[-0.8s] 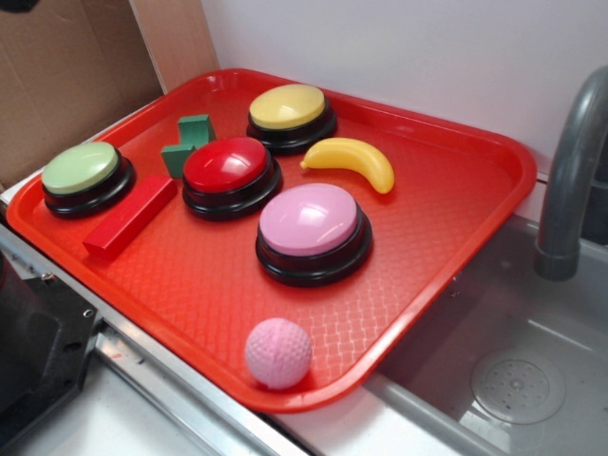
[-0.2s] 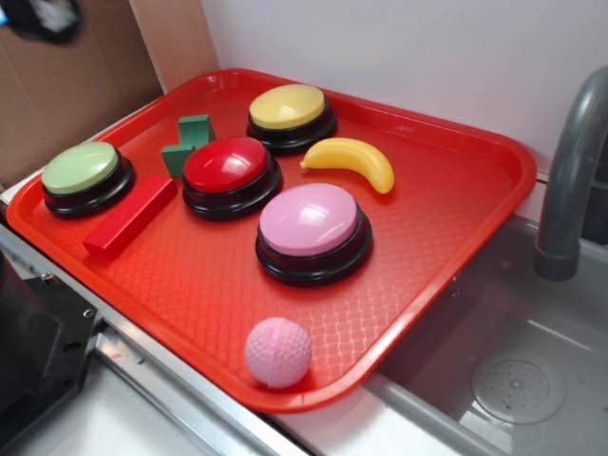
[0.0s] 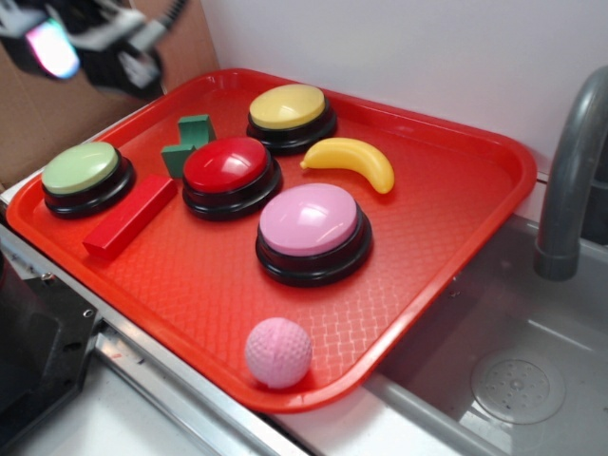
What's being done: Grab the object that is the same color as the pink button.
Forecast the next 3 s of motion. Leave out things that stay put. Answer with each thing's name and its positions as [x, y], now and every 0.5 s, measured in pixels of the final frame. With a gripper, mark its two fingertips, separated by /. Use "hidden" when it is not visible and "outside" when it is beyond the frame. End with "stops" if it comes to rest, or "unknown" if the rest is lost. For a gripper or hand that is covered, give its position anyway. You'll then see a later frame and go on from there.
pink ball: [278, 353] [278, 353] [279, 355] [281, 358] [282, 362] [273, 339] [244, 173]
robot's right gripper: [75, 80]/[135, 92] [230, 252]/[304, 269] [287, 351]/[362, 374] [294, 366]/[353, 388] [290, 361]/[324, 373] [284, 343]/[306, 352] [256, 149]/[277, 153]

